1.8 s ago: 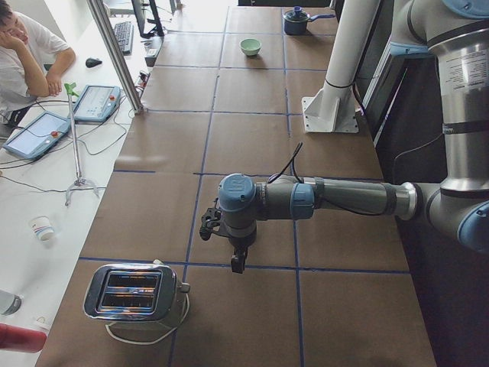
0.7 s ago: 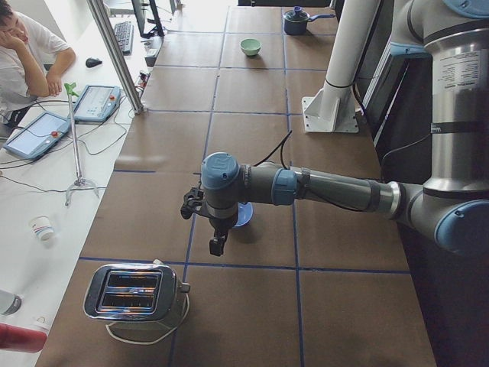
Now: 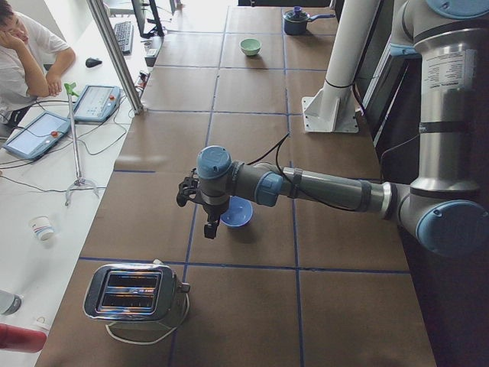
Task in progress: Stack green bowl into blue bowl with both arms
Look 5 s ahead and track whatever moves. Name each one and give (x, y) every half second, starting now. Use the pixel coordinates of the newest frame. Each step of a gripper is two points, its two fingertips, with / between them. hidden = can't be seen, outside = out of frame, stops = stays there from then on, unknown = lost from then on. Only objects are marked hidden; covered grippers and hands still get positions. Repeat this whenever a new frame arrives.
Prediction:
blue bowl: (237, 213) (237, 213) (237, 213) (233, 210) (229, 179) (227, 138) (229, 113) (236, 109) stops
robot's left gripper: (213, 236)/(221, 212) (221, 238)/(225, 215) (228, 235)/(230, 215) (230, 226)/(230, 222) (226, 195)/(226, 194) (221, 141)/(221, 140) (237, 116)/(237, 115) (241, 115)/(241, 114) (243, 117)/(240, 110) (238, 129)/(238, 115) (218, 182)/(226, 164)
robot's right gripper: (252, 7)/(250, 1) (252, 7)/(250, 2) (252, 7)/(251, 2) (252, 7)/(251, 2) (252, 7)/(251, 2) (252, 7)/(251, 2) (252, 7)/(251, 2) (252, 7)/(251, 2) (252, 8)/(250, 2) (247, 7)/(245, 1) (241, 12)/(240, 7)

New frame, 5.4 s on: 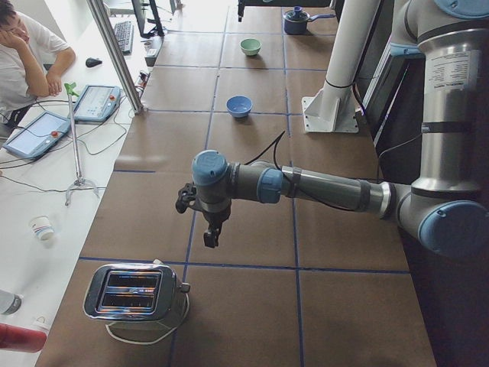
green bowl: (251, 47) (251, 47) (251, 47) (250, 47) (247, 46) (244, 46) (243, 55) (242, 74) (241, 93) (241, 96) (241, 99)
robot's left gripper: (216, 242)/(225, 218) (243, 280)/(249, 252) (245, 278)/(249, 249) (244, 276)/(248, 247) stops
robot's right gripper: (239, 22)/(240, 17) (242, 29)/(243, 24) (246, 39)/(247, 34) (250, 42)/(251, 37) (249, 44)/(250, 42) (249, 43)/(249, 43) (238, 46)/(238, 46) (238, 71)/(238, 70) (246, 88)/(246, 88) (247, 94)/(247, 94) (246, 96)/(246, 96)

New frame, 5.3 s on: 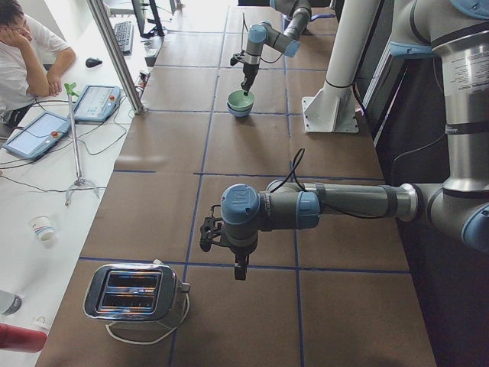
robot's right gripper: (246, 97)/(246, 96) (246, 97)/(246, 97) (245, 99)/(248, 96) (231, 83)/(237, 74) (222, 33)/(222, 25) (242, 3)/outside outside stops

